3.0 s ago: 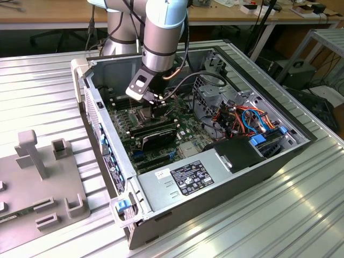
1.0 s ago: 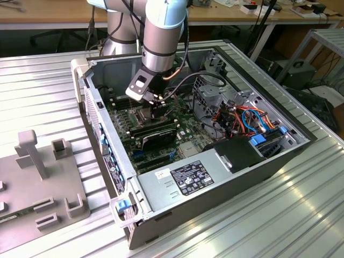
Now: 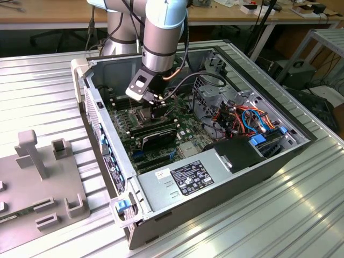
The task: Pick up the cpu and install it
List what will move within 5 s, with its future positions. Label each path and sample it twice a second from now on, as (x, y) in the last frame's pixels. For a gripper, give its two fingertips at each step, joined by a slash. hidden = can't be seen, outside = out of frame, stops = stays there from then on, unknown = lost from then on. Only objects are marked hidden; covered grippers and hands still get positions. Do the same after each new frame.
gripper: (153, 119)/(146, 109) (153, 119)/(146, 109) (153, 120)/(146, 108) (154, 120)/(146, 108) (154, 120)/(146, 108) (154, 121)/(146, 109) (154, 121)/(146, 109) (155, 119)/(146, 106) (155, 117)/(147, 103) (156, 114)/(147, 100) (157, 112)/(148, 98)

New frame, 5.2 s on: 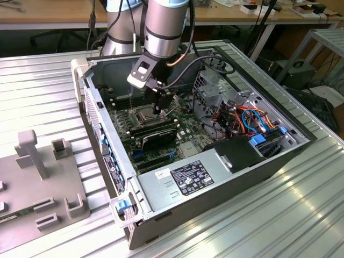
gripper: (157, 112)/(148, 99) (157, 112)/(148, 99) (157, 112)/(148, 99) (155, 110)/(150, 103) (153, 108)/(151, 105) (152, 107)/(152, 106) (152, 107)/(152, 107) (151, 110)/(151, 110) (151, 112)/(151, 111) stops

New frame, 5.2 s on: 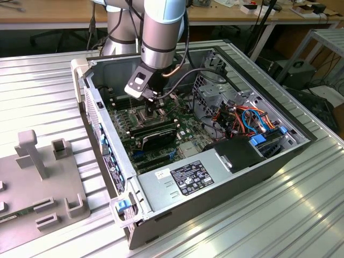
gripper: (149, 113)/(149, 113) (149, 114)/(149, 113) (149, 114)/(149, 114) (149, 113)/(149, 113) (150, 109)/(150, 109) (151, 108)/(151, 107) (151, 108)/(151, 107) (151, 107)/(151, 107) (151, 105)/(151, 105) (151, 103)/(151, 103) (152, 102)/(152, 102)

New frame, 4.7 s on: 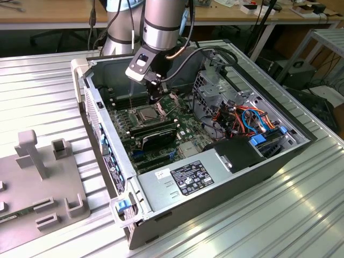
gripper: (152, 103)/(151, 103) (152, 101)/(152, 101) (152, 100)/(152, 100) (152, 100)/(152, 100) (152, 99)/(152, 99) (152, 98)/(152, 98) (152, 98)/(152, 98) (153, 98)/(152, 97) (155, 97)/(155, 97) (158, 96)/(158, 96) (161, 96)/(161, 96)

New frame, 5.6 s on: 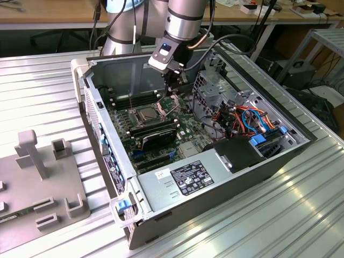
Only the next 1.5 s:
gripper: (168, 94)/(168, 94) (173, 93)/(172, 93) (177, 93)/(177, 92) (179, 92)/(179, 92)

